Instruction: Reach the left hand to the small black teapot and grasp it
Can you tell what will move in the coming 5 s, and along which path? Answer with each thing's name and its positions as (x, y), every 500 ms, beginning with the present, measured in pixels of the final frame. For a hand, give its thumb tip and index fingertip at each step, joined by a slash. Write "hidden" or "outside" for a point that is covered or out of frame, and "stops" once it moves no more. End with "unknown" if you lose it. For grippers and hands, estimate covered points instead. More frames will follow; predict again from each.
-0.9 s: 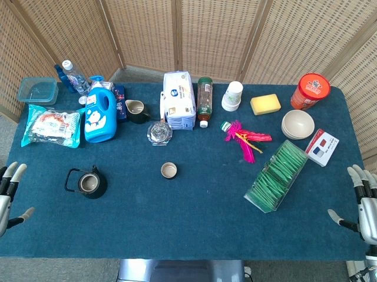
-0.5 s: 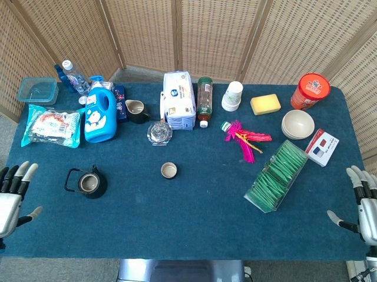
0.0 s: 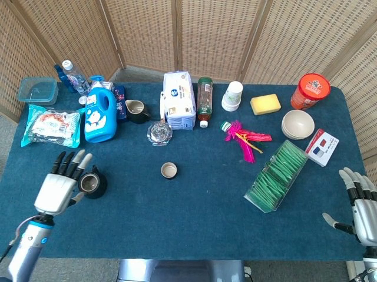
small black teapot: (90, 183) (90, 183) (88, 182) (80, 175) (72, 167) (72, 167) (72, 167) (72, 167) (72, 167) (73, 168) (76, 168)
left robot hand: (83, 193)/(91, 155) (108, 198)/(122, 163) (99, 195)/(111, 159) (85, 187)/(93, 149) (60, 176)/(61, 137) (52, 168)/(48, 127) (61, 158)/(57, 118) (65, 157)/(66, 115) (73, 155)/(72, 117) (74, 156)/(70, 129) (78, 158)/(73, 136)
right robot hand: (323, 213)/(340, 170) (321, 216)/(336, 172) (320, 217)/(334, 173) (318, 217)/(332, 173) (317, 217)/(330, 173) (316, 218)/(328, 174) (315, 218)/(327, 174) (313, 219)/(324, 174) (307, 225)/(316, 179) stops

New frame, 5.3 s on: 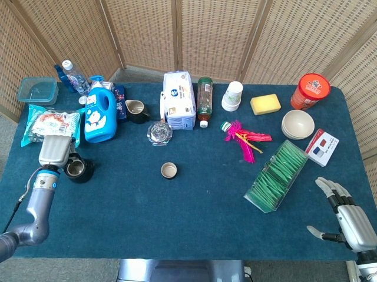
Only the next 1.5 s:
small black teapot: (78, 169) (81, 161) (100, 160) (109, 164)
left robot hand: (80, 159)/(74, 140) (87, 155)/(81, 140) (107, 156)/(101, 141) (116, 157)/(115, 141)

